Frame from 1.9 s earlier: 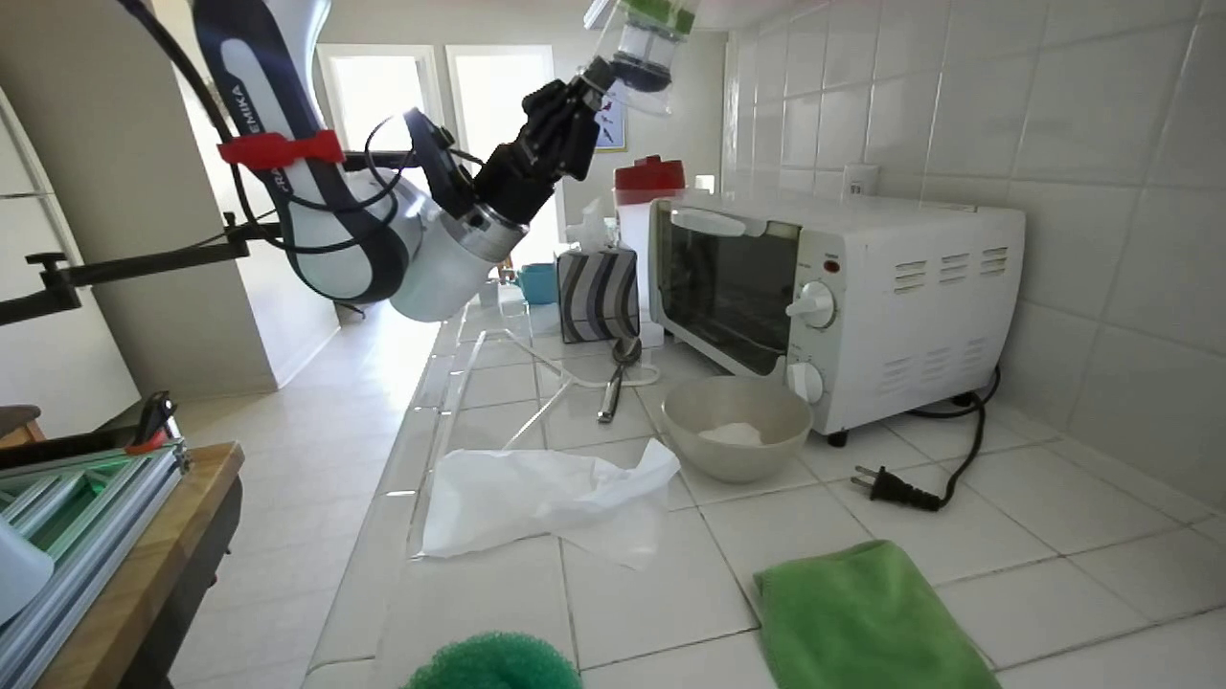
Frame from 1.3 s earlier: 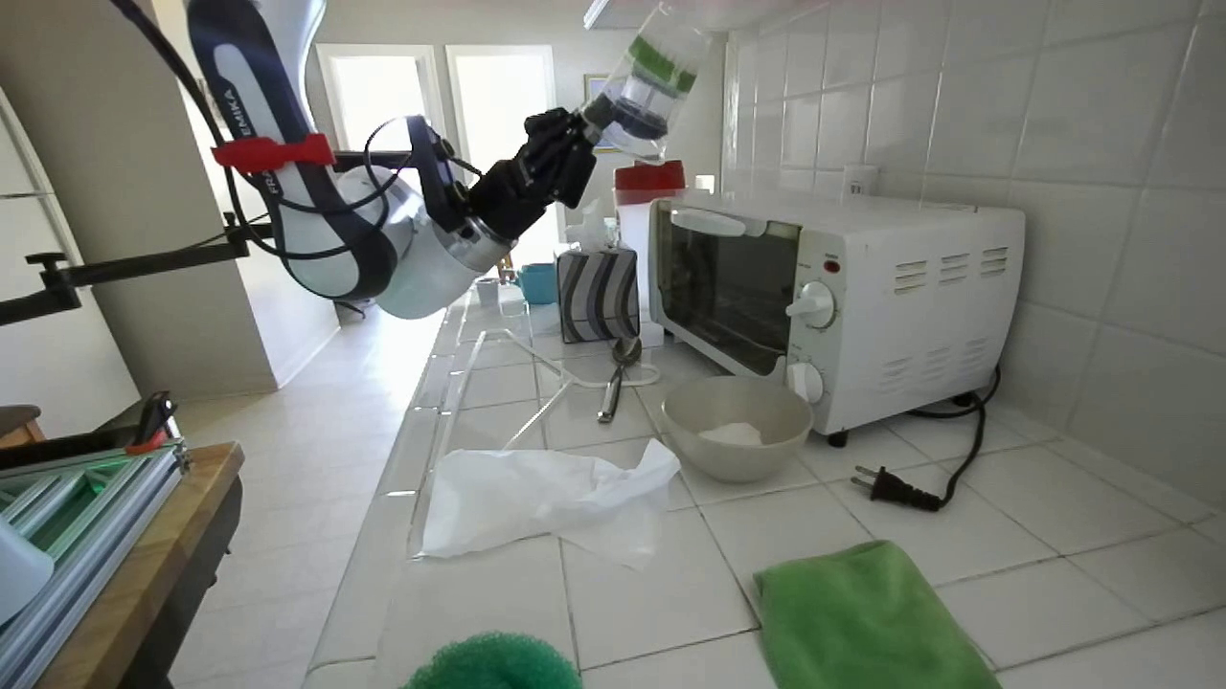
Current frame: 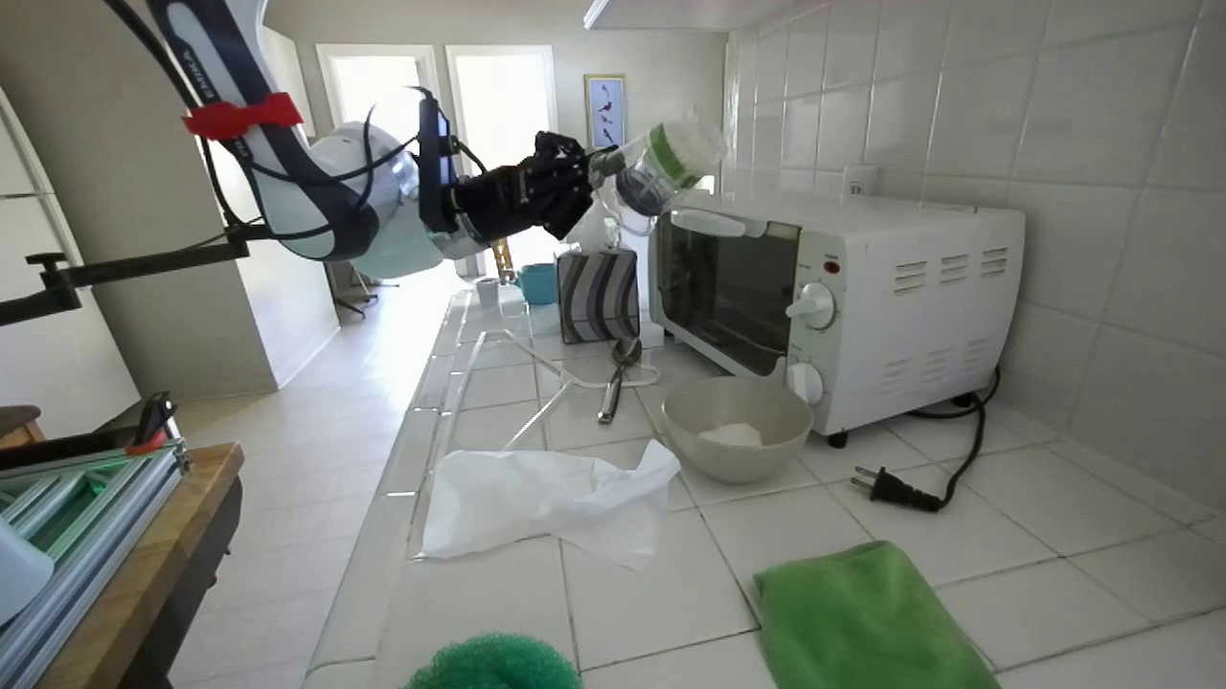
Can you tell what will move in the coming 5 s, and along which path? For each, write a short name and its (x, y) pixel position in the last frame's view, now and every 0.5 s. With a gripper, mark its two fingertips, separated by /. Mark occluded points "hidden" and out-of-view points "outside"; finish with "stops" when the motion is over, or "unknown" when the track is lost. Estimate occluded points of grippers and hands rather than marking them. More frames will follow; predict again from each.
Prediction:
clear plastic cup with green band: (669, 165) (660, 136) (670, 170) (658, 170) (645, 169) (639, 135) (638, 121) (612, 179) (557, 292) (505, 398) (492, 400)
dish brush with dark blue handle: (661, 176) (650, 151) (659, 180) (647, 181) (635, 182) (630, 151) (570, 235) (498, 341) (474, 350) (452, 358) (452, 360)
gripper: (620, 154)/(621, 159) (614, 142)/(615, 147) (623, 154)/(623, 160) (611, 119)/(611, 125) (610, 153)/(610, 158) (603, 96)/(603, 102) (602, 118)/(602, 123) (612, 145)/(611, 153) (621, 142)/(619, 152) (620, 136)/(616, 154) (620, 113)/(601, 186)

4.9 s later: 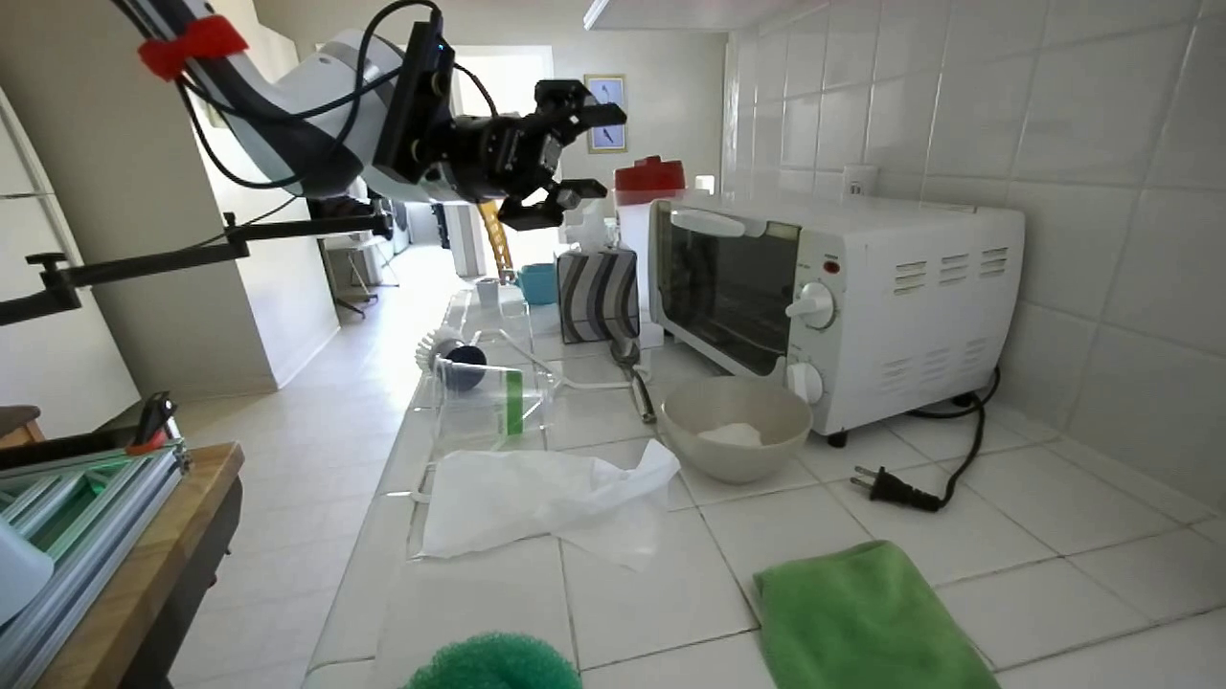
gripper: (621, 115)/(604, 181) (600, 18)/(570, 128) outside/(548, 91) (561, 32)/(523, 145) (551, 126)/(518, 192) (536, 239)/(496, 255) (485, 261)/(432, 288) (520, 244)/(452, 296) (537, 235)/(471, 287) (541, 248)/(477, 298) (535, 268)/(470, 313)

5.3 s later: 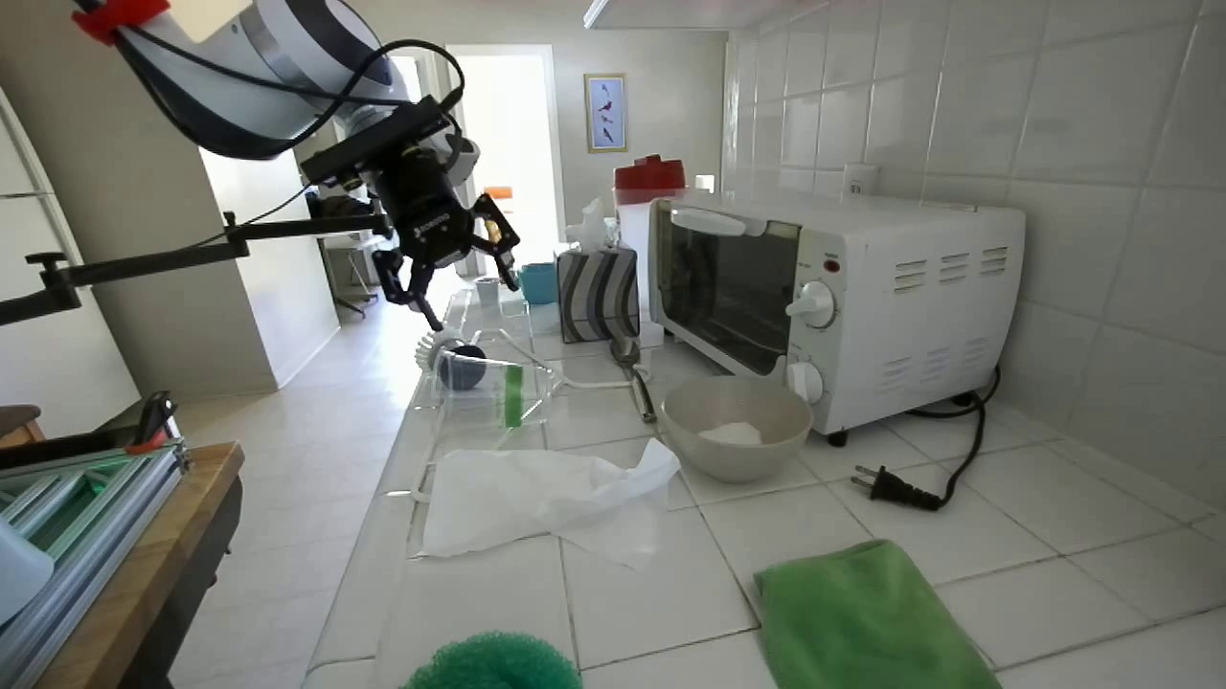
gripper: (515, 288)/(445, 326) (494, 294)/(415, 329) (487, 298)/(402, 334) (506, 302)/(425, 344) (507, 304)/(432, 345) (509, 307)/(435, 348) (508, 308)/(434, 349) (497, 315)/(422, 356) (504, 320)/(433, 362) (505, 326)/(448, 362) (521, 307)/(452, 357)

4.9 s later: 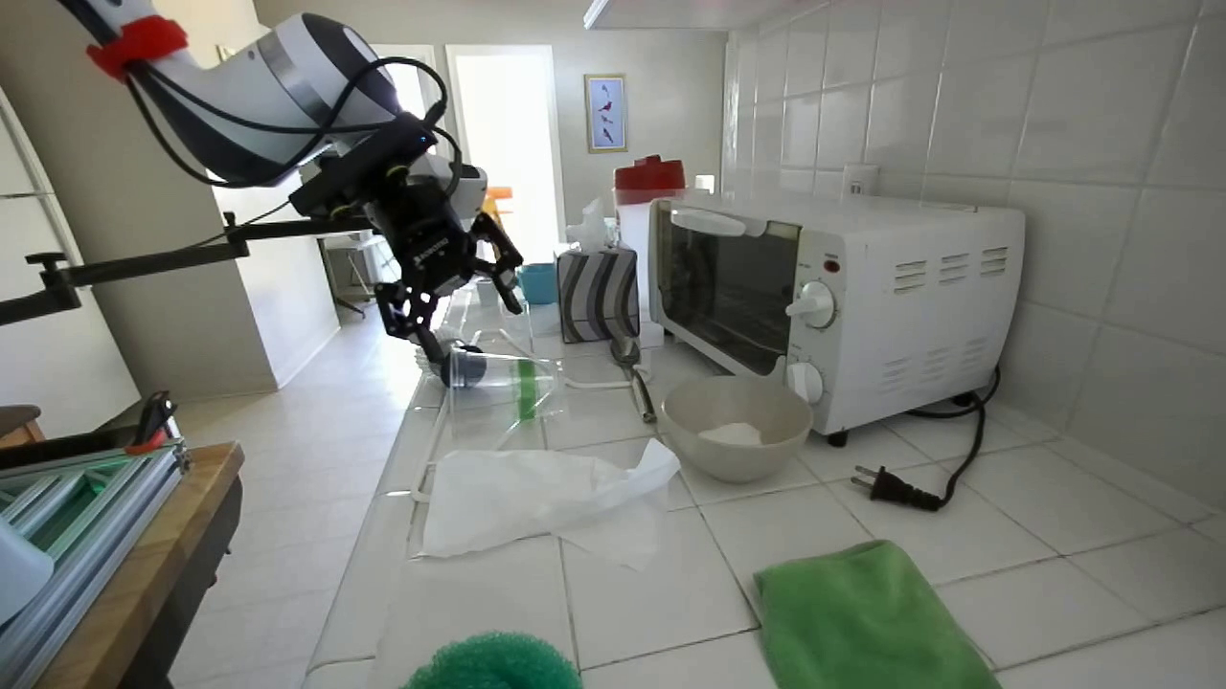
clear plastic cup with green band: (506, 389) (516, 391) (550, 392) (557, 393) (565, 394) (572, 394) (577, 394) (582, 394) (586, 395) stops
gripper: (516, 311)/(445, 358) (539, 298)/(484, 350) (532, 326)/(512, 345) (526, 342)/(525, 343) (533, 335)/(519, 348) (544, 321)/(495, 366) (558, 315)/(497, 376) (558, 336)/(528, 367) (550, 350)/(542, 358) (575, 322)/(534, 365) (603, 303)/(547, 365)

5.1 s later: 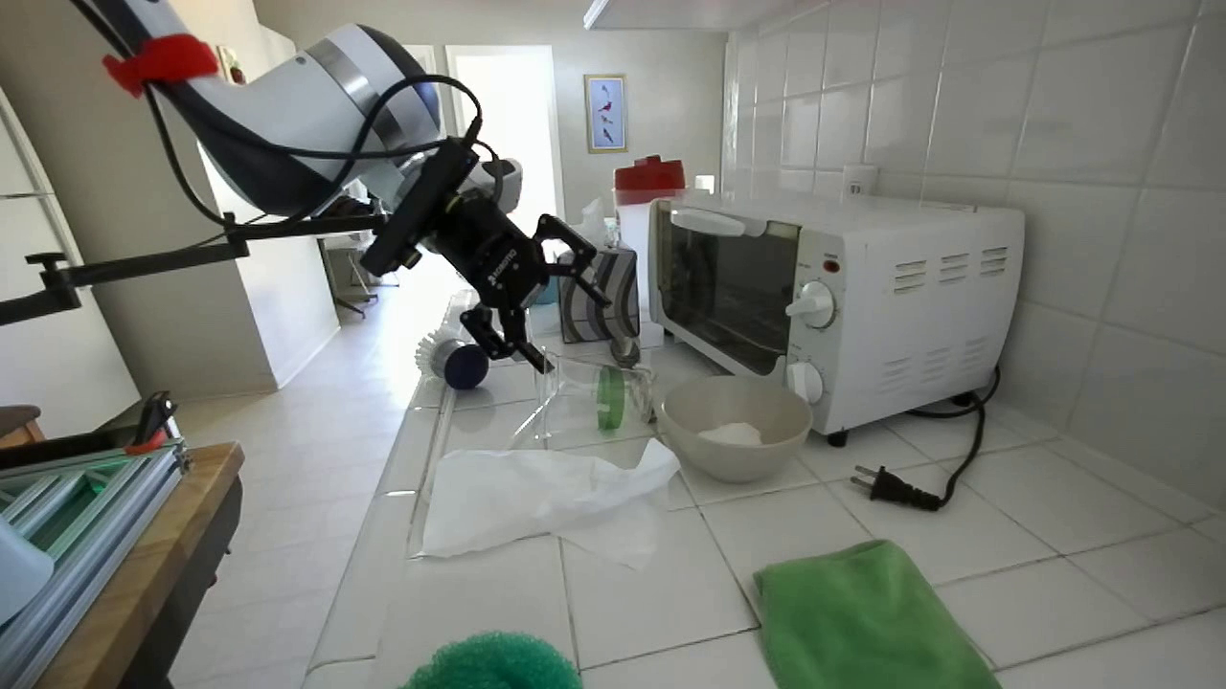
clear plastic cup with green band: (594, 396) (592, 393) (585, 388) (560, 377) (573, 340) (581, 311) (556, 352) (552, 358) (547, 354) (545, 331) (538, 321)
gripper: (607, 306)/(553, 367) (602, 338)/(578, 363) (587, 352)/(585, 354) (546, 353)/(544, 355) (542, 328)/(540, 329) (565, 301)/(563, 301) (549, 339)/(547, 339) (546, 344)/(544, 344) (536, 349)/(535, 348) (535, 323)/(534, 322) (490, 338)/(489, 337)

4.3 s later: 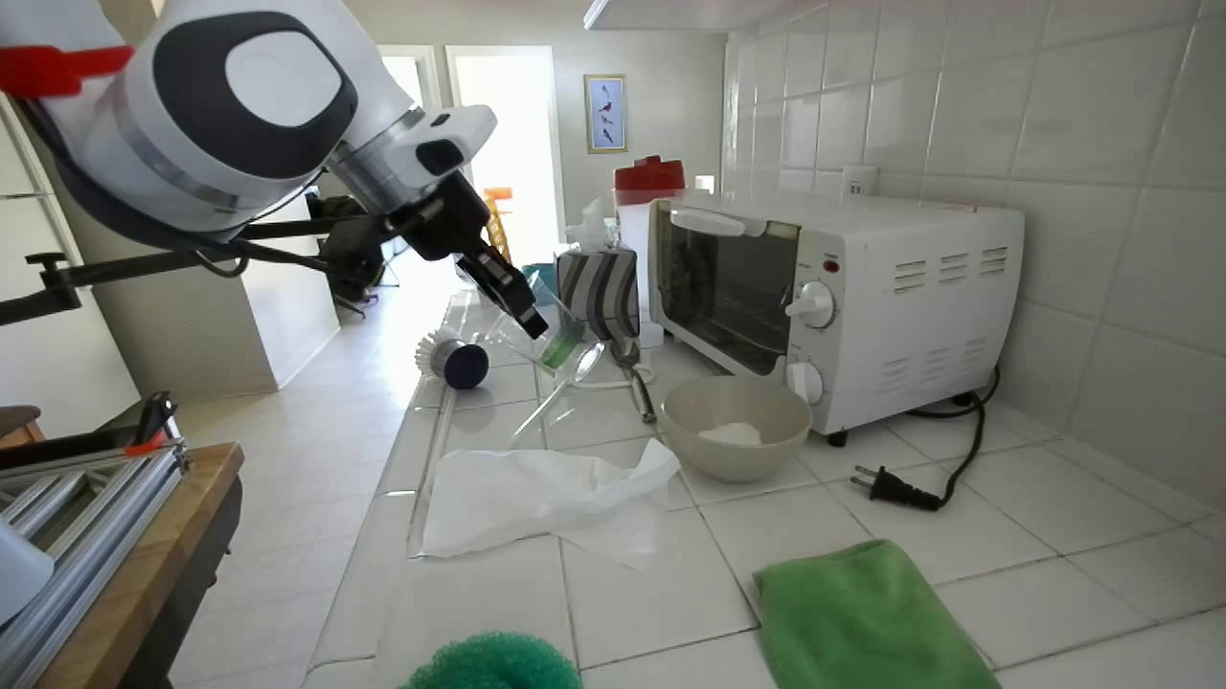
clear plastic cup with green band: (548, 335) (540, 325) (533, 314) (535, 296) (567, 258) (579, 262) (579, 262) (584, 238) (605, 216) (597, 216) (588, 216)
gripper: (539, 332)/(538, 331) (500, 331)/(499, 330) (497, 332)/(496, 330) (517, 295)/(516, 294) (552, 255)/(551, 254) (550, 258)/(549, 257) (550, 258)/(549, 257) (556, 234)/(554, 233) (578, 219)/(577, 218) (577, 218)/(576, 216) (565, 213)/(564, 212)

